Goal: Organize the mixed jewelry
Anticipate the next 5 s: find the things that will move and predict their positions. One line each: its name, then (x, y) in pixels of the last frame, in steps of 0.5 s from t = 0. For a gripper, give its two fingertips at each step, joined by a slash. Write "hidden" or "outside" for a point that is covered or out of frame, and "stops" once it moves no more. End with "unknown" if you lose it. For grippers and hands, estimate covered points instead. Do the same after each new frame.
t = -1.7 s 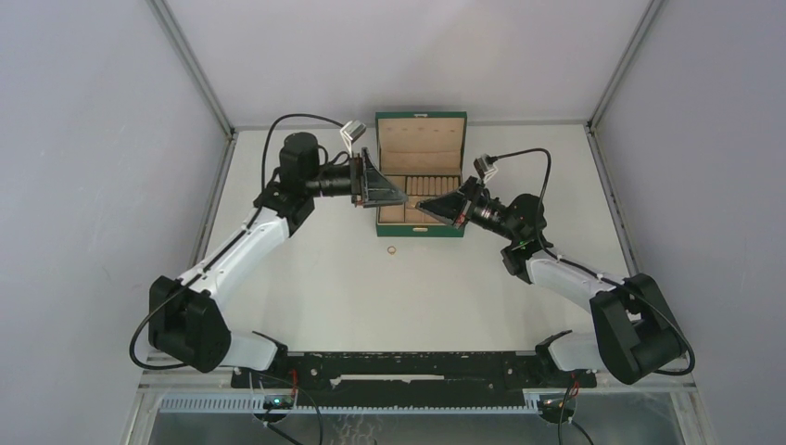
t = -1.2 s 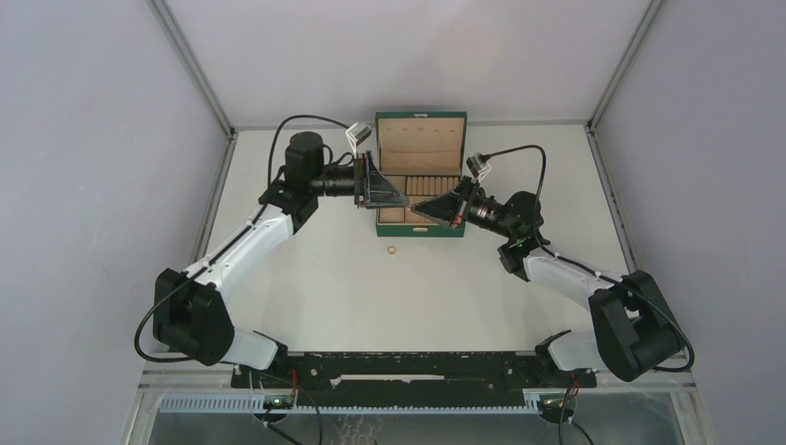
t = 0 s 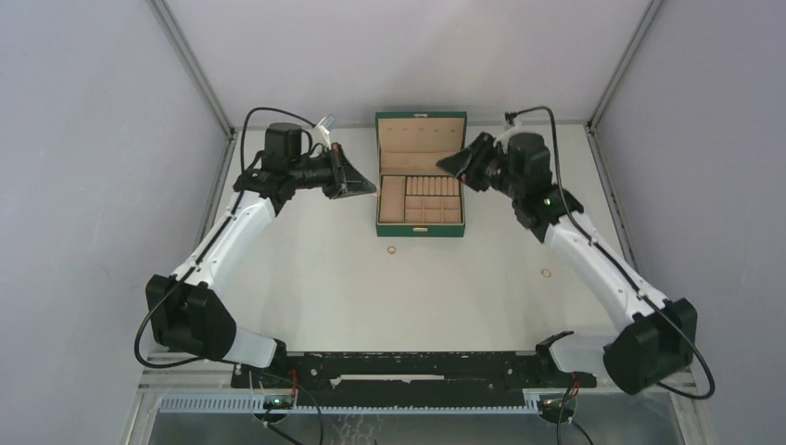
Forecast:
green jewelry box: (420, 175) (420, 175) (420, 175) (420, 175) (420, 175) (410, 180) (391, 194) (385, 204) stops
gold ring: (376, 192) (366, 200) (366, 202) (367, 203) (368, 204) (369, 204) (369, 205) (367, 207) hidden hidden hidden
gold ring: (392, 250) (392, 250) (392, 250) (392, 250) (392, 250) (391, 252) (391, 262) (392, 272) stops
robot's left gripper: (376, 188)/(376, 188) (363, 197)/(363, 197) (362, 198)/(362, 198) (363, 199)/(363, 199) (365, 200)/(365, 200) (366, 202)/(366, 202) (366, 202)/(366, 202) (365, 211)/(365, 211) (367, 205)/(367, 205) (373, 208)/(373, 208) (371, 210)/(371, 210)
robot's right gripper: (438, 164)/(444, 168) (463, 201)/(473, 204) (456, 208)/(468, 210) (457, 210)/(465, 211) (459, 218)/(465, 219) (456, 221)/(456, 221) (434, 233)/(434, 233) (426, 247)/(431, 246) (438, 231)/(456, 231) (469, 228)/(488, 230) (472, 233)/(490, 235)

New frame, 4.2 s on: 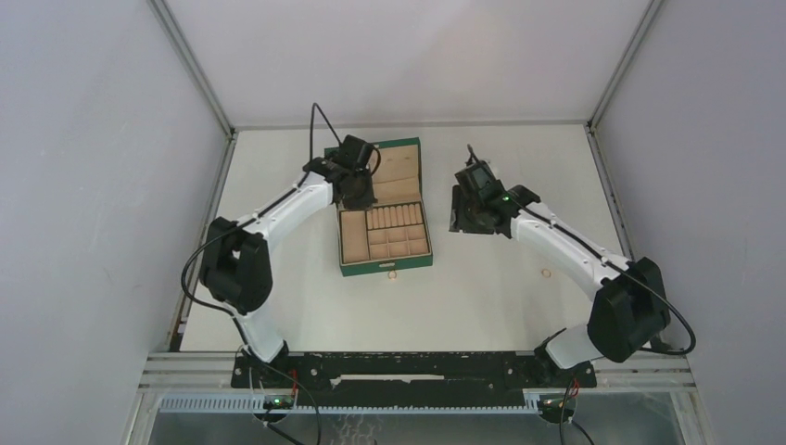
robot's right gripper: (455, 226)/(473, 227) (472, 231)/(490, 233) (471, 233)/(489, 236) stops

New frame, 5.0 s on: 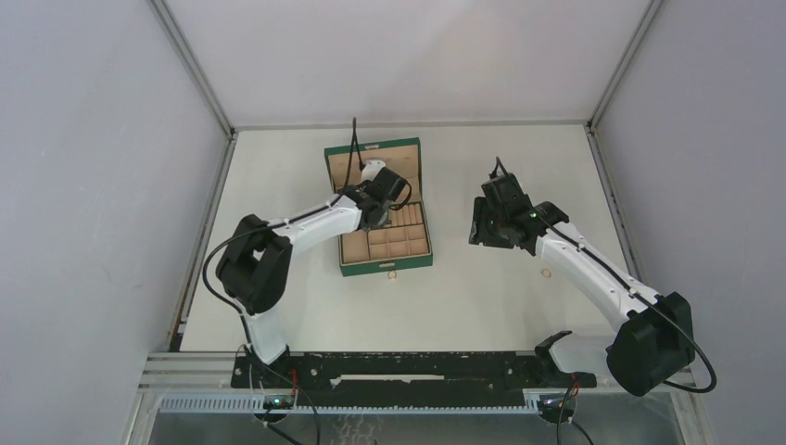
gold ring: (545, 272) (545, 272) (545, 272) (545, 271) (543, 270) (541, 270) (539, 270) (538, 270) (536, 269) (494, 254) (438, 230)
robot's left gripper: (373, 219)/(373, 219) (366, 200)/(368, 200) (362, 232)/(365, 232) (364, 232)/(368, 232) (365, 232)/(369, 232) (366, 228)/(370, 229) (367, 228)/(370, 228) (367, 228)/(371, 228) (369, 227)/(373, 228) (374, 208)/(374, 208) (393, 207)/(397, 212)
robot's right gripper: (472, 239)/(489, 241) (471, 239)/(489, 242) (529, 257)/(542, 265) (548, 261)/(555, 266) (543, 266)/(547, 269) (538, 265)/(542, 268) (531, 267)/(536, 270) (535, 264)/(542, 267) (537, 269)/(540, 270) (495, 247)/(495, 247) (438, 225)/(438, 225)

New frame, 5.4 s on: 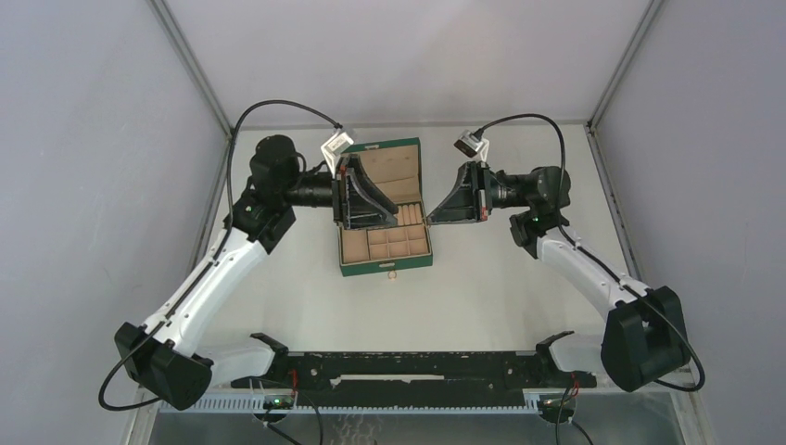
gold ring: (426, 222) (417, 225) (410, 227) (407, 228) (407, 229) (409, 230) (410, 232) (412, 230) (413, 228) stops
robot's left gripper: (399, 210)/(398, 220) (404, 224)/(399, 234) (407, 229)/(403, 238) (407, 233)/(404, 239) (406, 232)/(405, 234) (406, 234)/(406, 234) (407, 234)/(407, 234) (410, 230)/(410, 230) (412, 228)/(412, 228) stops
robot's right gripper: (426, 218)/(426, 218) (414, 222)/(414, 222) (410, 225)/(410, 225) (407, 225)/(407, 225) (406, 227)/(406, 227) (408, 225)/(406, 226) (419, 222)/(419, 222) (417, 220)/(422, 218) (414, 221)/(418, 219) stops

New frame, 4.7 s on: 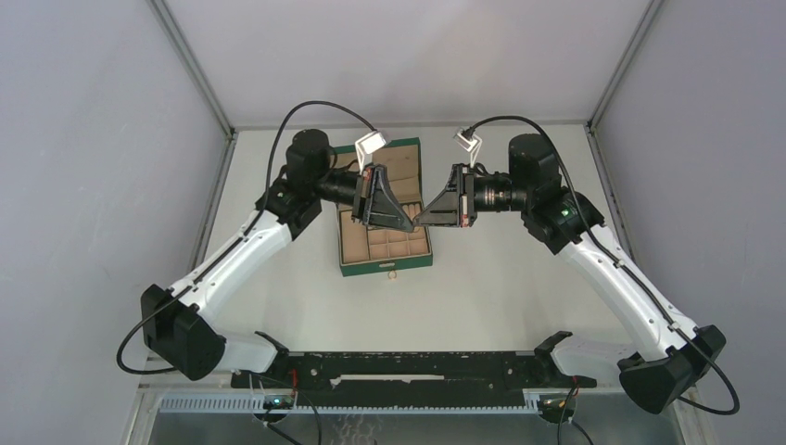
gold ring: (414, 226) (413, 221) (409, 212) (397, 202) (402, 206) (408, 211) (411, 213) (413, 213) stops
robot's left gripper: (414, 228)/(414, 228) (415, 221)/(412, 226) (386, 201)/(387, 208) (361, 194)/(370, 196) (351, 192)/(362, 194) (350, 191)/(362, 193) (350, 191)/(362, 193) (350, 192)/(361, 193) (350, 197)/(362, 198) stops
robot's right gripper: (414, 221)/(414, 221) (417, 219)/(417, 219) (412, 210)/(412, 210) (396, 202)/(396, 202) (409, 200)/(409, 200) (411, 206)/(411, 206) (412, 211)/(412, 211) (415, 210)/(415, 210) (418, 209)/(418, 209) (418, 213)/(418, 213) (422, 213)/(423, 214)

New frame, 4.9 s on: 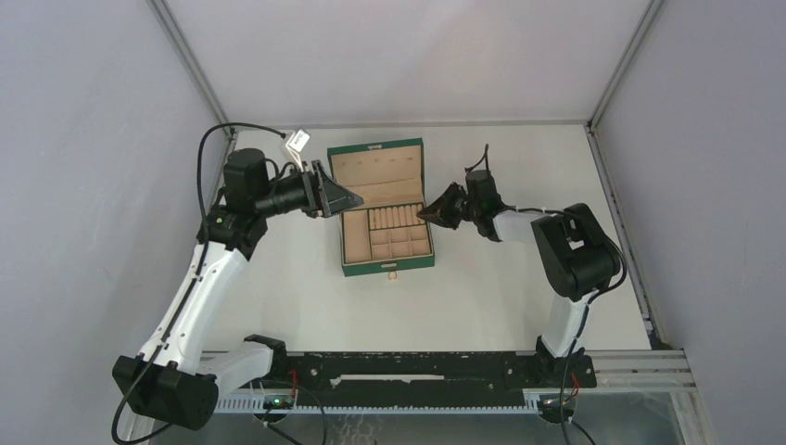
green jewelry box: (383, 207) (383, 207) (383, 207) (383, 207) (384, 205) (385, 199) (386, 194) stops
gold ring: (373, 221) (373, 221) (373, 221) (373, 221) (373, 221) hidden hidden hidden hidden (377, 205) (377, 205)
robot's left gripper: (351, 197)/(362, 199) (352, 198)/(363, 199) (352, 198)/(363, 199) (351, 198)/(363, 199) (350, 206)/(364, 208) (365, 274)/(382, 282) (372, 265)/(388, 271) (383, 259)/(398, 265) (397, 269)/(407, 272) (393, 271)/(399, 272) (401, 273)/(405, 274)
robot's right gripper: (421, 213)/(422, 214) (424, 209)/(425, 210) (419, 212)/(419, 212) (420, 217)/(420, 217) (423, 205)/(425, 206) (456, 233)/(459, 234) (472, 240)/(475, 241) (475, 247)/(478, 248) stops

